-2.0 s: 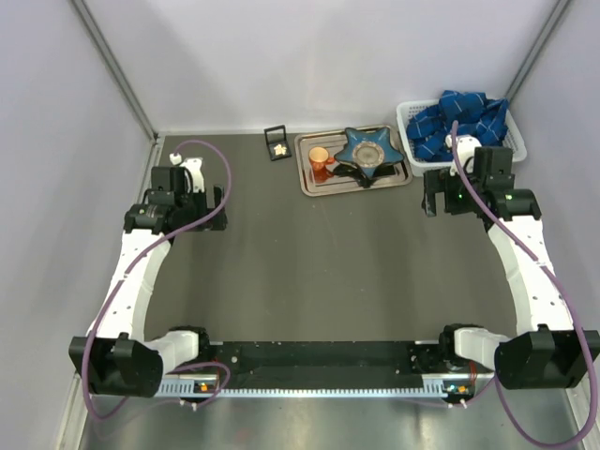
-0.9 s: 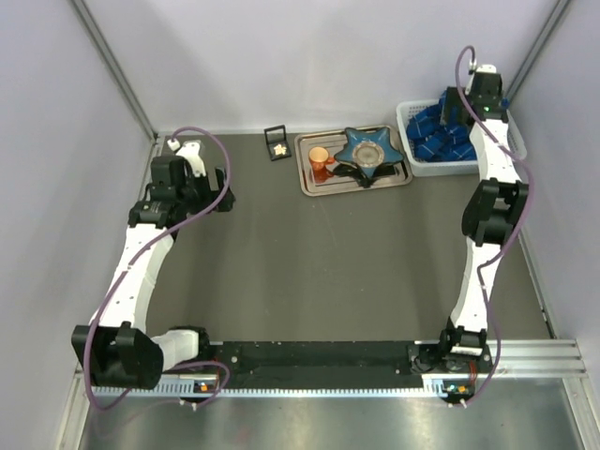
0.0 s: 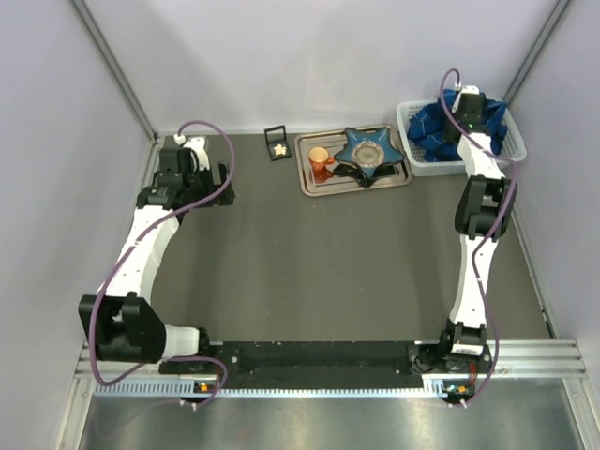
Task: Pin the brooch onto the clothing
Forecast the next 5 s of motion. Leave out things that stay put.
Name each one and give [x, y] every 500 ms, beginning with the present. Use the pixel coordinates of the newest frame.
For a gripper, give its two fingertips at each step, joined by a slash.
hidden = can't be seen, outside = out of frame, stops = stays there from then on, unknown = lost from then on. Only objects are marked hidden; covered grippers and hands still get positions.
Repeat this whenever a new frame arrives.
blue plaid shirt: [457, 127] [466, 96] [430, 85] [396, 118] [352, 145] [316, 233] [301, 269] stops
robot's left gripper: [202, 198]/[233, 196] [195, 191]/[228, 189] [192, 186]/[225, 184] [194, 188]/[227, 185] [196, 190]/[228, 188] [191, 198]/[225, 197] [221, 221]/[246, 234] [262, 234]/[277, 252] [271, 244]/[282, 260] [270, 248]/[280, 263] [270, 256]/[276, 264]
robot's right gripper: [450, 131]/[450, 131] [483, 40]/[483, 40] [462, 0]/[462, 0] [442, 26]/[442, 26] [382, 48]/[382, 48] [318, 173]/[318, 173] [318, 179]/[326, 176] [363, 231]/[378, 230] [333, 274]/[340, 277] [324, 269]/[329, 274] [324, 276]/[324, 276]

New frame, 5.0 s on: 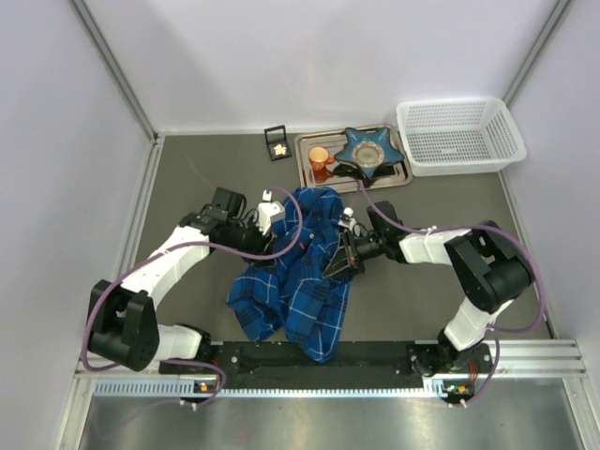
blue plaid shirt: [299, 272] [311, 276] [314, 287] [317, 286] [328, 214] [325, 275] [324, 277] [322, 276] [321, 275] [306, 260] [303, 259]
robot's left gripper: [270, 256]/[276, 264] [287, 292]/[287, 292] [280, 195]/[289, 215] [291, 219]/[292, 220] [270, 193]/[270, 193] [255, 269]/[259, 298] [264, 280]/[261, 308] [265, 291]/[259, 320] [271, 293]/[268, 304] [227, 233]/[227, 233] [226, 233]/[226, 233]
robot's right gripper: [324, 276]/[324, 276] [370, 240]/[370, 240] [385, 275]/[385, 275] [388, 256]/[388, 256] [402, 167]/[402, 167] [403, 275]/[403, 275] [402, 270]/[402, 270] [400, 269]/[400, 269] [399, 266]/[399, 266] [386, 257]/[386, 257] [382, 293]/[377, 259]

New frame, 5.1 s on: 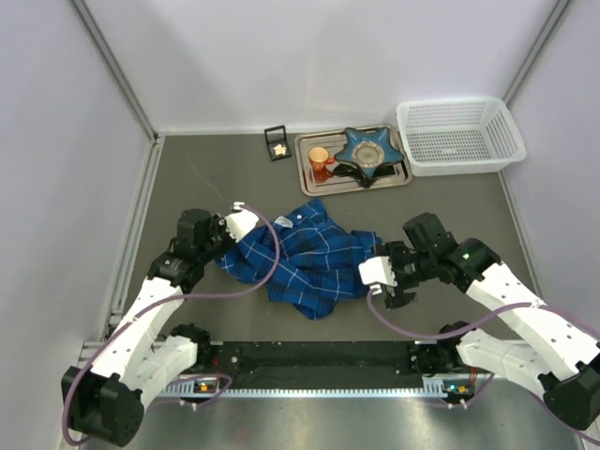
blue plaid shirt: [303, 260] [303, 260] [305, 249] [321, 168] [318, 135] [336, 207] [329, 278] [324, 323] [324, 323] [324, 322] [323, 318]
robot's left gripper: [228, 235]/[228, 235] [229, 240]/[229, 240] [220, 227]/[220, 227] [194, 102]/[194, 102] [162, 73]/[162, 73] [126, 124]/[126, 124] [177, 135]/[177, 135] [220, 233]/[235, 238] [262, 196]/[271, 214] [291, 215]/[293, 226] [290, 188]/[290, 188]
robot's right gripper: [385, 295]/[376, 262] [386, 291]/[369, 274] [368, 251]/[368, 251] [433, 96]/[433, 96] [484, 60]/[484, 60] [536, 120]/[536, 120] [445, 121]/[445, 121] [380, 222]/[396, 203] [426, 231]/[442, 217] [431, 266]/[437, 261] [440, 223]/[441, 222]

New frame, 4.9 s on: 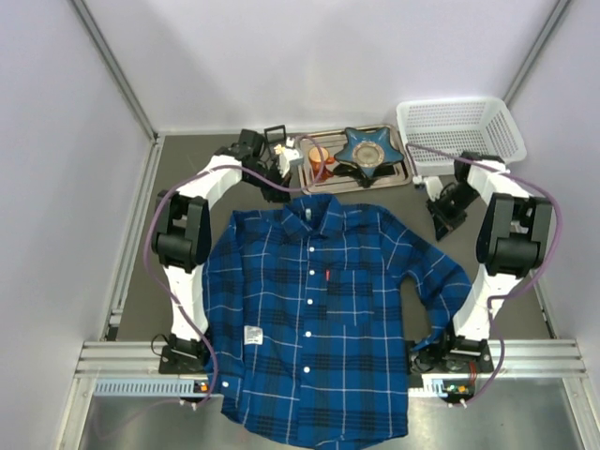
blue plaid shirt: [323, 320] [321, 312] [319, 305] [320, 301] [321, 300] [324, 296] [326, 285] [329, 275] stops
robot's left gripper: [292, 202]/[292, 202] [280, 181]/[280, 181] [279, 181]/[279, 181] [279, 179]/[279, 179] [279, 178]/[279, 178] [281, 176]/[281, 176] [281, 153]/[281, 153] [271, 144]/[287, 152] [214, 207]/[229, 223] [241, 289]/[237, 314] [221, 286]/[221, 286]
robot's right gripper: [437, 240]/[437, 240] [437, 259]/[454, 250] [454, 245]/[454, 245] [464, 219]/[488, 209] [454, 259]/[472, 257] [526, 222]/[526, 222] [545, 236]/[545, 236] [522, 235]/[553, 225] [414, 216]/[433, 193] [369, 259]/[381, 242] [372, 265]/[386, 250]

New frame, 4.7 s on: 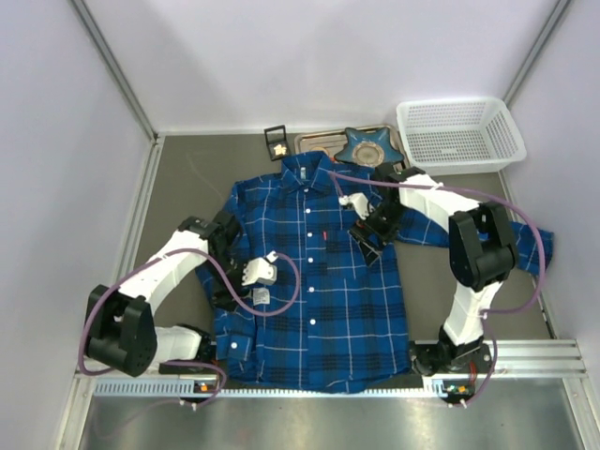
robot's left gripper: [236, 294]/[233, 312] [196, 261]/[196, 261] [160, 239]/[178, 249] [175, 266]/[190, 271] [156, 264]/[176, 270] [135, 253]/[135, 253] [119, 254]/[119, 254] [119, 266]/[128, 270] [113, 263]/[136, 273] [134, 287]/[153, 297] [133, 292]/[138, 296]
robot's right gripper: [367, 265]/[379, 249] [374, 264]/[389, 249] [379, 263]/[394, 247] [383, 262]/[398, 246] [383, 262]/[398, 246] [383, 262]/[398, 246] [383, 262]/[398, 246] [384, 255]/[399, 239] stops

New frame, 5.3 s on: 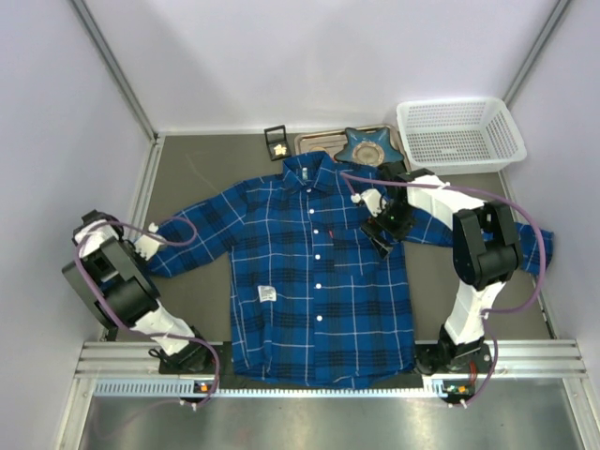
robot's left gripper: [129, 292]/[129, 292] [123, 309]/[125, 312] [138, 226]/[156, 242] [235, 205]/[246, 216] [232, 234]/[238, 238] [221, 231]/[230, 243] [238, 291]/[238, 304] [237, 304]/[235, 315] [218, 317]/[218, 317] [235, 294]/[234, 311] [234, 308]/[234, 315]
robot's right gripper: [383, 257]/[398, 241] [388, 260]/[402, 242] [384, 230]/[399, 213] [399, 272]/[411, 257] [394, 275]/[401, 267] [391, 271]/[398, 264] [385, 272]/[391, 266] stops

